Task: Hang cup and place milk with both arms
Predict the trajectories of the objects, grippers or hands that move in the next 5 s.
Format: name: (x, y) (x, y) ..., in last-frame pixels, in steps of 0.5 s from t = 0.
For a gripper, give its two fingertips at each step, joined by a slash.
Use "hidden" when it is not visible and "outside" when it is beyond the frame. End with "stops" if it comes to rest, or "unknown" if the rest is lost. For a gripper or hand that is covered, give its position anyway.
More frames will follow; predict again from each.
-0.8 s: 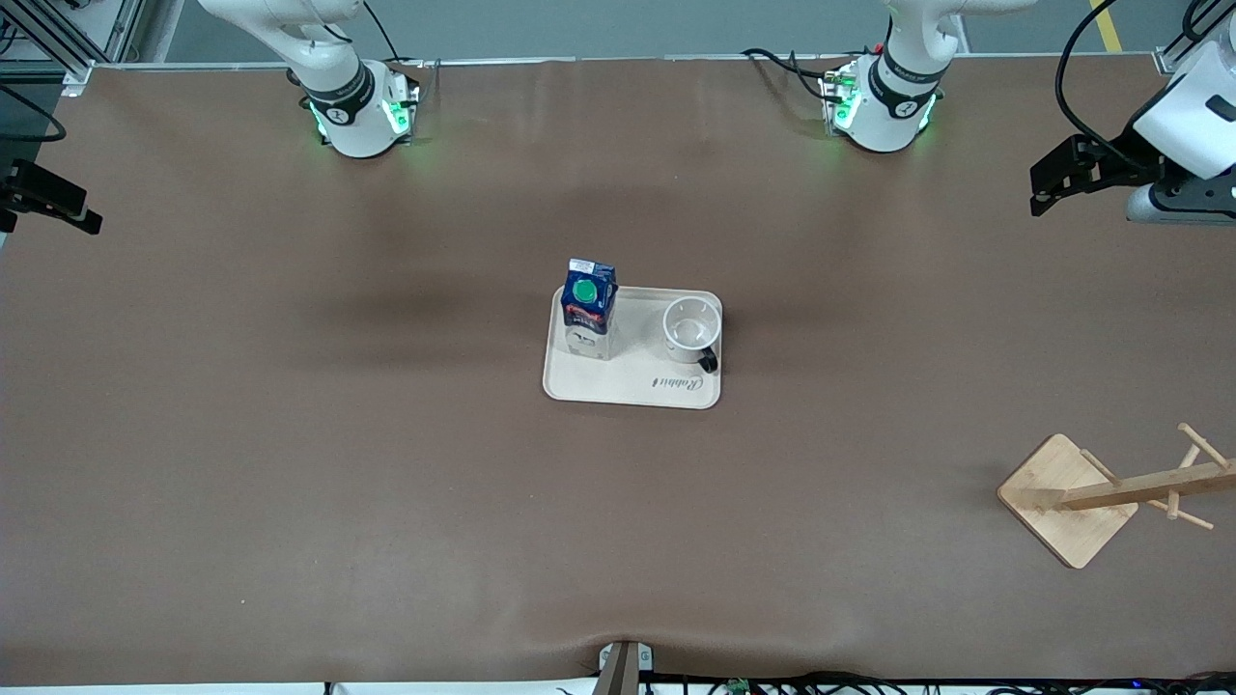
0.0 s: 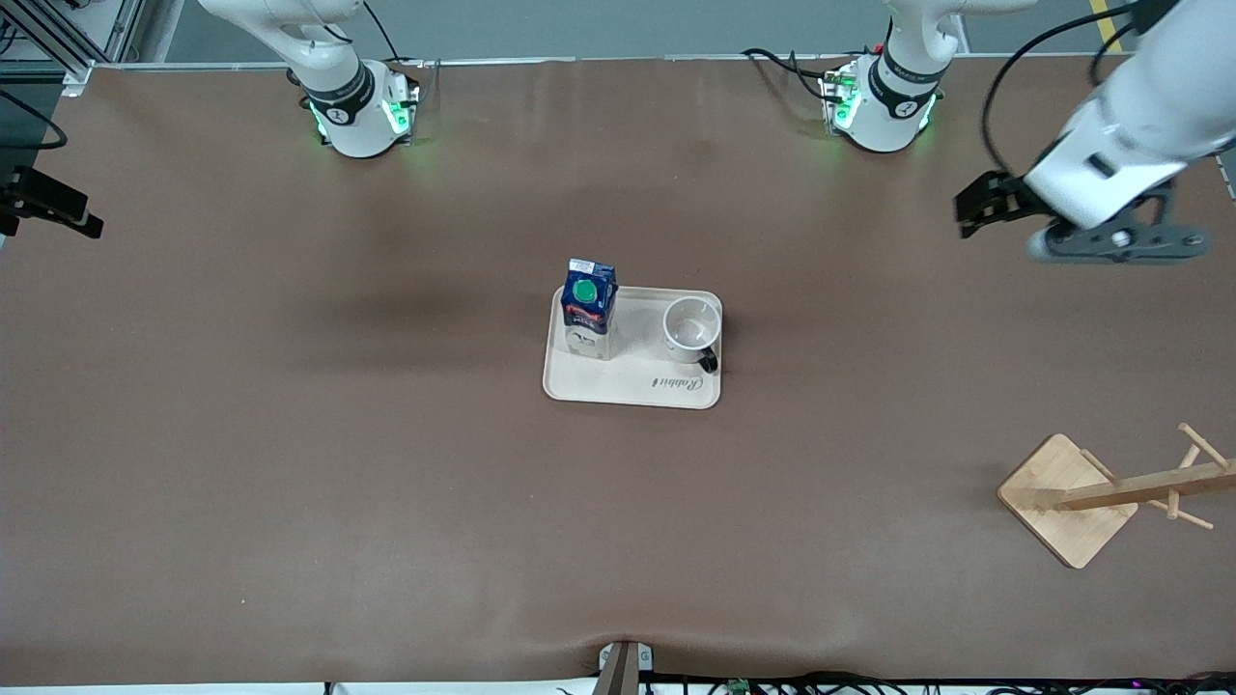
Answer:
white smiley cup with black handle: (691, 328) (691, 328) (691, 328) (692, 328) (693, 328) (714, 336) (743, 346) (867, 359) (989, 368) (1086, 371) (1133, 375)
robot's left gripper: (965, 231)/(1046, 233) (832, 278)/(901, 272) (737, 299)/(790, 290) (705, 311)/(740, 302) (701, 315)/(721, 309) (705, 323)/(708, 322) (766, 338)/(769, 337) (897, 355)/(901, 355) (1029, 366)/(1034, 366) (1122, 369)/(1127, 369) (1169, 376)/(1174, 376)
robot's right gripper: (19, 228)/(98, 230) (20, 229)/(99, 231) (22, 231)/(100, 233) (26, 235)/(103, 237) (55, 276)/(130, 277) (154, 323)/(219, 320) (325, 296)/(389, 305) (479, 285)/(537, 298) (554, 284)/(609, 297) (561, 284)/(616, 296) (567, 291)/(604, 301)

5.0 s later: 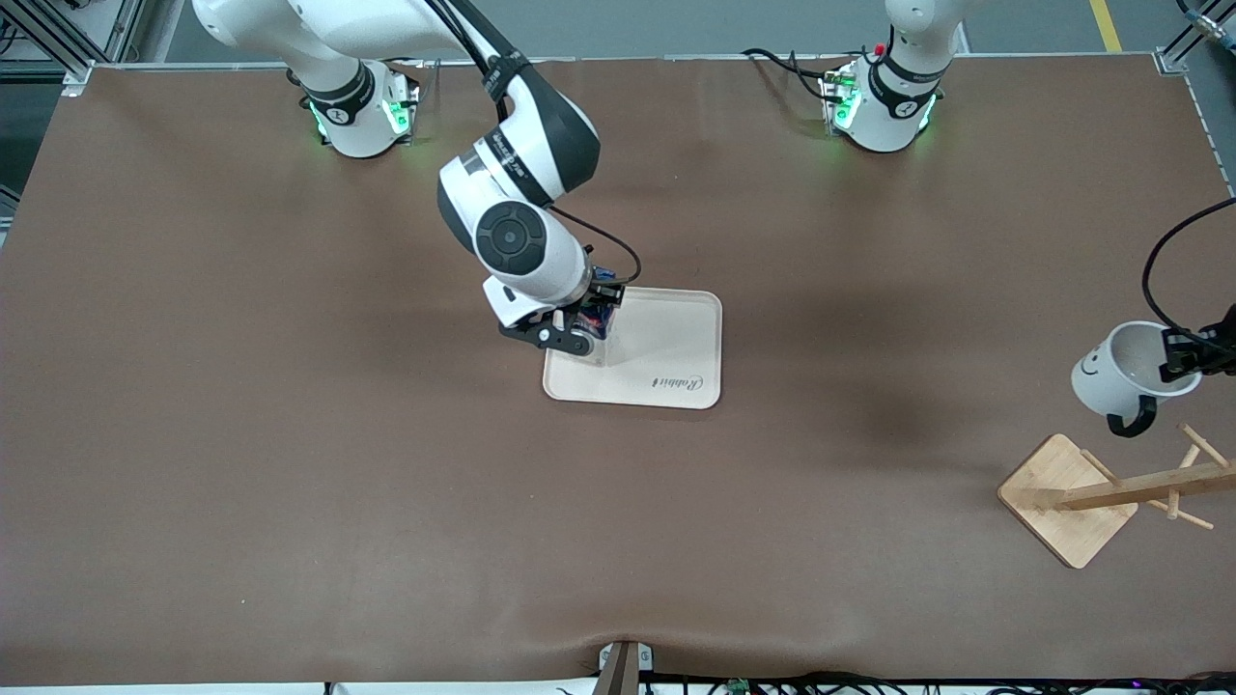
blue and white milk carton: (593, 309) (453, 319) (332, 319) (254, 310) (267, 310) (271, 307) stops
white smiley cup with black handle: (1132, 375) (1155, 387) (1174, 395) (1178, 406) (1163, 432) (1159, 443) (1156, 452) (1154, 454) (1154, 453) (1159, 444) (1161, 440)
robot's left gripper: (1165, 375)/(1170, 376) (1195, 390)/(1200, 391) (1211, 399)/(1216, 400) (1225, 400)/(1229, 401) (1202, 405)/outside (1183, 370)/outside (1144, 322)/(1229, 315) (1114, 290)/(1204, 286) (1075, 244)/(1165, 240) (1056, 215)/(1142, 212) (1046, 200)/(1129, 198)
robot's right gripper: (569, 291)/(606, 300) (429, 299)/(466, 314) (280, 301)/(317, 310) (202, 294)/(232, 301) (223, 294)/(252, 300) (219, 290)/(253, 296) (186, 287)/(236, 293) (93, 312)/(159, 314) (36, 306)/(110, 308) (21, 279)/(99, 281) (28, 230)/(107, 230)

